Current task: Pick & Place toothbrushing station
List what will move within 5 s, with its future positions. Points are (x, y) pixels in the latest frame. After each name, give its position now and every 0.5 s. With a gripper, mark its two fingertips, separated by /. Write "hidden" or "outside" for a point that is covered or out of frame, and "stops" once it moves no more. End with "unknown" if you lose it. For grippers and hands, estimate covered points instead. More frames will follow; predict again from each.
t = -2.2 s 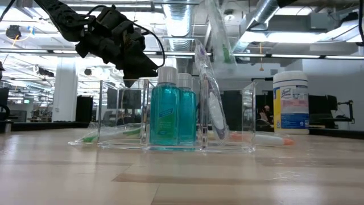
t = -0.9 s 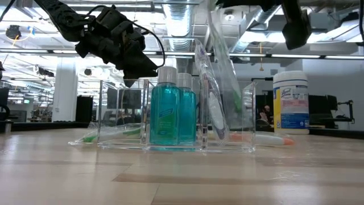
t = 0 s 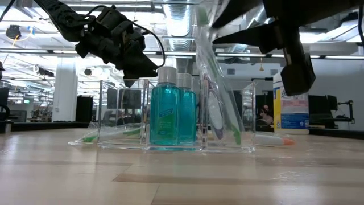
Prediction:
wrapped orange and white toothbrush: (251, 138) (251, 138) (251, 138) (251, 138) (251, 138) (251, 138) (251, 138) (251, 138) (247, 138) (221, 98) (227, 44)
robot's left gripper: (157, 74)/(157, 68) (157, 74)/(157, 68) (163, 56)/(162, 49) (170, 28)/(169, 19) (169, 33)/(169, 25) (169, 38)/(169, 29) (169, 39)/(169, 31) (169, 43)/(169, 35) (169, 42)/(169, 34) (166, 45)/(167, 37) (164, 47)/(165, 39)
robot's right gripper: (212, 33)/(215, 41) outside/(225, 29) outside (232, 10)/(245, 26) (220, 54)/(229, 70) (203, 84)/(213, 102) (209, 119)/(222, 134) (210, 128)/(218, 136) (211, 130)/(211, 130) (197, 87)/(197, 87) (224, 5)/(224, 5)

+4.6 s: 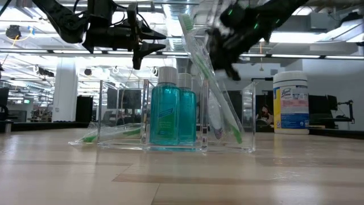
wrapped green and white toothbrush: (212, 79) (212, 79) (212, 79) (211, 78) (211, 76) (211, 76) (211, 76) (211, 76) (210, 76) (208, 76) (206, 71)
wrapped orange and white toothbrush: (214, 88) (230, 33) (232, 14) (234, 21) (242, 29) (243, 43) (237, 59) (222, 74) (217, 82) (215, 85) (213, 84)
robot's left gripper: (166, 45)/(166, 38) (164, 46)/(165, 39) (164, 46)/(165, 39) (164, 42)/(163, 34) (164, 40)/(162, 32) stops
robot's right gripper: (199, 72)/(199, 72) outside outside (235, 6)/(235, 6) (252, 1)/(252, 1) (248, 23)/(248, 23) (240, 31)/(240, 31) (208, 45)/(208, 45) (201, 47)/(201, 47) (195, 38)/(197, 42) (183, 17)/(199, 42)

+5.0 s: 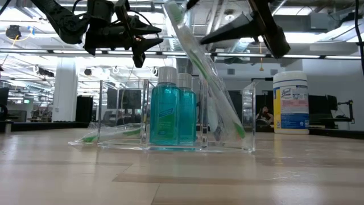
robot's left gripper: (163, 39)/(161, 31) (163, 39)/(161, 31) (163, 38)/(161, 30) (165, 40)/(165, 32) (165, 40)/(165, 32) (155, 81)/(156, 74) (154, 108)/(157, 101) (167, 126)/(172, 119) (165, 133)/(170, 127) (166, 140)/(170, 134) (167, 142)/(170, 139)
robot's right gripper: (183, 17)/(199, 42) outside/(200, 16) outside outside outside outside outside stops

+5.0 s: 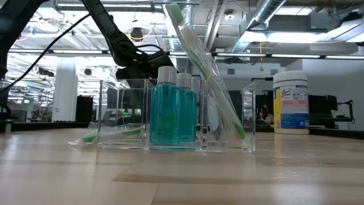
wrapped orange and white toothbrush: hidden hidden hidden (166, 15) (131, 19) (116, 23) (123, 30) (133, 43) (131, 57) (130, 70) (143, 80)
robot's left gripper: (167, 142)/(170, 139) (177, 134)/(177, 134) (193, 61)/(193, 60) outside outside outside outside outside outside (151, 10)/(149, 7) (158, 25)/outside

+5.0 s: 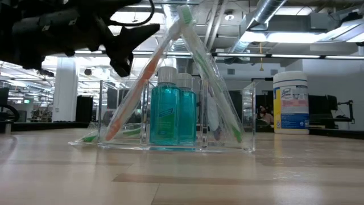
wrapped green and white toothbrush: (117, 134) (117, 134) (117, 134) (117, 134) (117, 134) (117, 134) (123, 126) (140, 105) (175, 11) (172, 8) (140, 23)
robot's left gripper: (158, 25)/outside outside (135, 66)/(137, 49) (134, 102)/(141, 86) (155, 121)/(162, 107) (154, 139)/(162, 124) (156, 131)/(157, 129) (179, 89)/(179, 88) outside outside outside

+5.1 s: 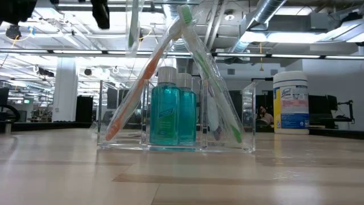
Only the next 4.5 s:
wrapped green and white toothbrush: (133, 26) (126, 44) (125, 63) (122, 86) (123, 78) (123, 79) (122, 86) (121, 93) (119, 88) (119, 92)
robot's left gripper: outside (134, 10)/(134, 9) (136, 26)/(136, 25) (137, 52)/(136, 50) (139, 37)/(133, 16) (136, 43)/(127, 15) (130, 74)/(121, 49) (135, 80)/(130, 59) (129, 50)/(122, 26) (123, 30)/(119, 8)

